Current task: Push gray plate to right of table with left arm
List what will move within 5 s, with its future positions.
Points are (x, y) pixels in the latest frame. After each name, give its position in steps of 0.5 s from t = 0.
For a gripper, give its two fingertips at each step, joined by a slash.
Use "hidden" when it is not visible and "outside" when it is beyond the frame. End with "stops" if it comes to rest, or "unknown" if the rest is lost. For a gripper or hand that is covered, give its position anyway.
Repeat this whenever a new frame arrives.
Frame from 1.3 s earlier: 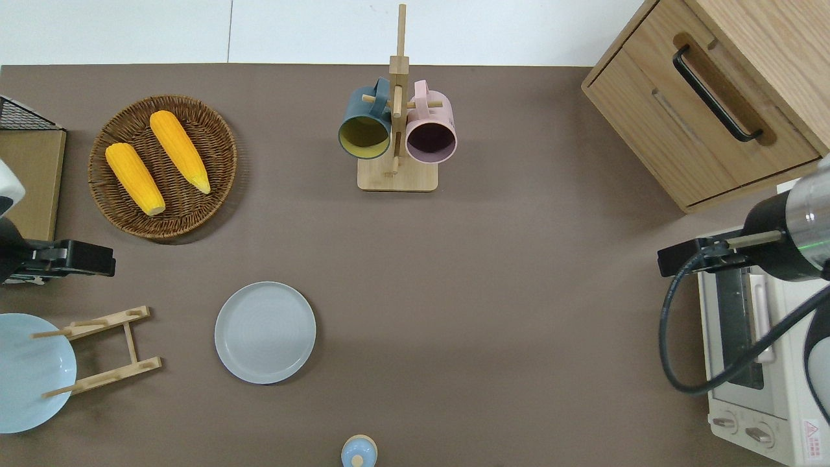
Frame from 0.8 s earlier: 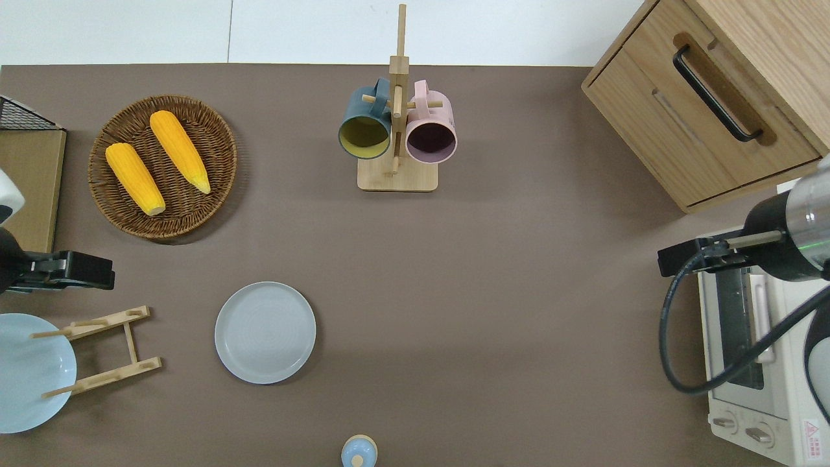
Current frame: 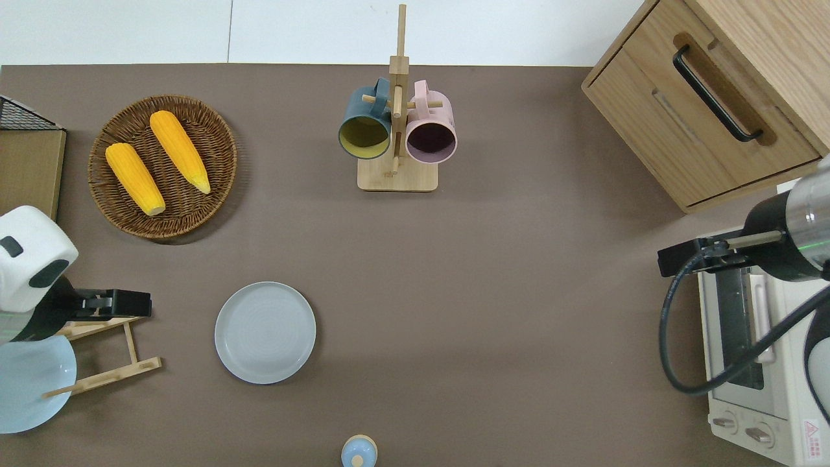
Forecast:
gray plate: (265, 332) (265, 332) (265, 332) (265, 332) (265, 332) (265, 332) (265, 332) (292, 330) (372, 323) (438, 319) (479, 318)
robot's left gripper: (147, 309)/(80, 313) (176, 326)/(118, 331) (206, 334)/(153, 337) (229, 336)/(181, 337) (239, 335)/(194, 336) (231, 335)/(209, 336) (223, 334)/(219, 334) (255, 332)/(253, 333) (325, 328)/(323, 328) (397, 327)/(395, 327) (452, 327)/(450, 327)

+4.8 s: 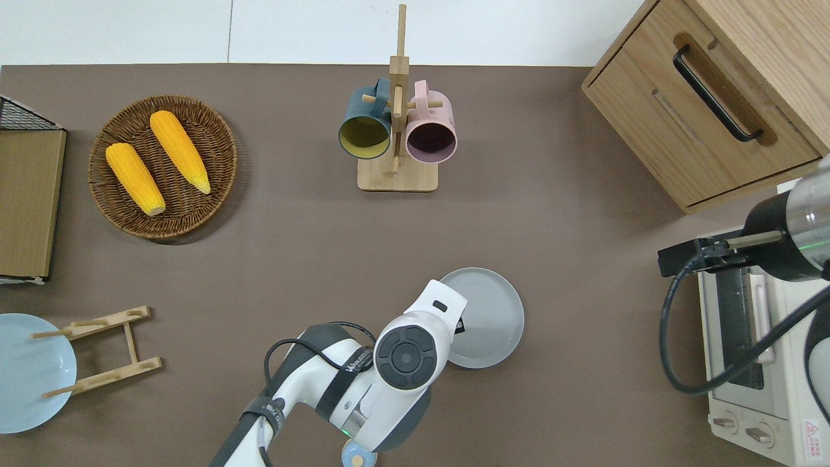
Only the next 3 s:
gray plate: (475, 318) (498, 318) (525, 319) stops
robot's left gripper: (431, 327)/(429, 327) (476, 329)/(474, 330) (482, 330)/(472, 332) (486, 315)/(441, 325) (442, 303)/(391, 312) (342, 295)/(284, 304) (226, 302)/(158, 309)

